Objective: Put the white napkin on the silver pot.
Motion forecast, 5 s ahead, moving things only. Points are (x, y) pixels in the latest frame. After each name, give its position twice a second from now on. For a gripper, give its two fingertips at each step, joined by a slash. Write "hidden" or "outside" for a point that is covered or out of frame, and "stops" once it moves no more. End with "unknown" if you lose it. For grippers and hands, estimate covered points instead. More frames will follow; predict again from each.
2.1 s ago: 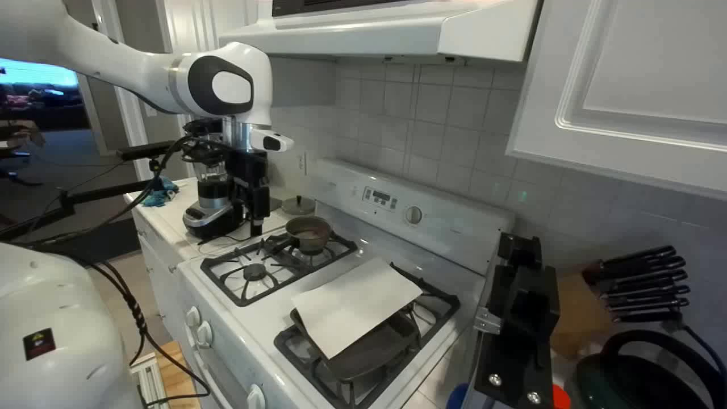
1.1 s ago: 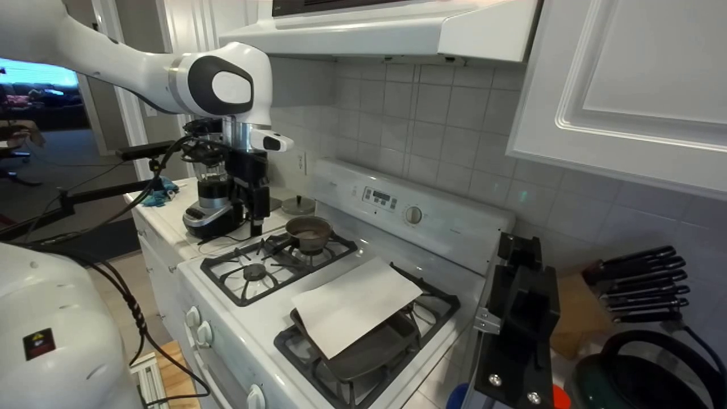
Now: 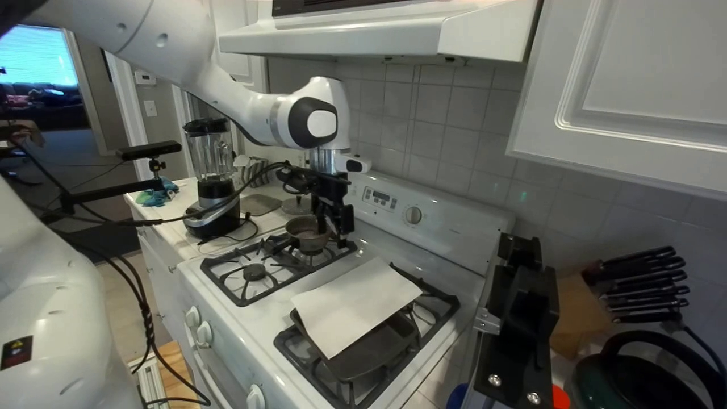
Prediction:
white napkin: (353, 303) (353, 303) (353, 303) (353, 303) (353, 303) (353, 303) (353, 302) (353, 301) (343, 280) (333, 259) (321, 246)
gripper: (341, 247)/(323, 234) (366, 255)/(346, 248) (366, 259)/(346, 253) (366, 259)/(347, 254) (368, 269)/(350, 262) (370, 272)/(357, 267) (369, 271)/(365, 269) (369, 269)/(368, 269) (356, 242)/(356, 242) (336, 220)/(335, 220) (313, 211)/(313, 211)

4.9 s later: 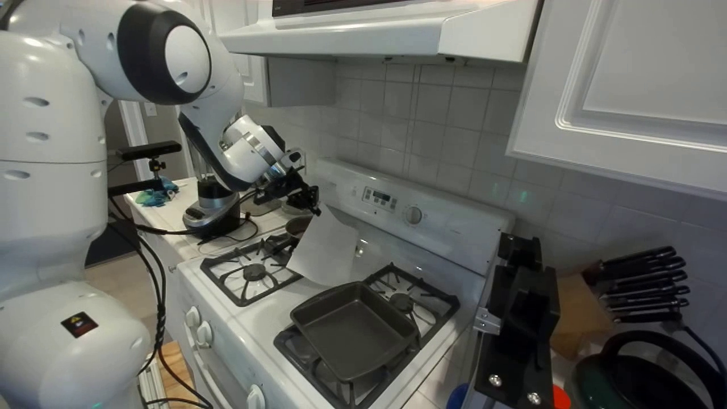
white napkin: (324, 249) (313, 239) (313, 234) (312, 230) stops
gripper: (319, 213)/(319, 214) (302, 207)/(302, 207) (298, 208)/(298, 209) (288, 213)/(288, 213) (286, 209)/(286, 209) (288, 214)/(286, 215) (291, 213)/(279, 216) (294, 201)/(277, 205) (329, 216)/(311, 214) (345, 235)/(326, 228) (337, 242)/(321, 230)

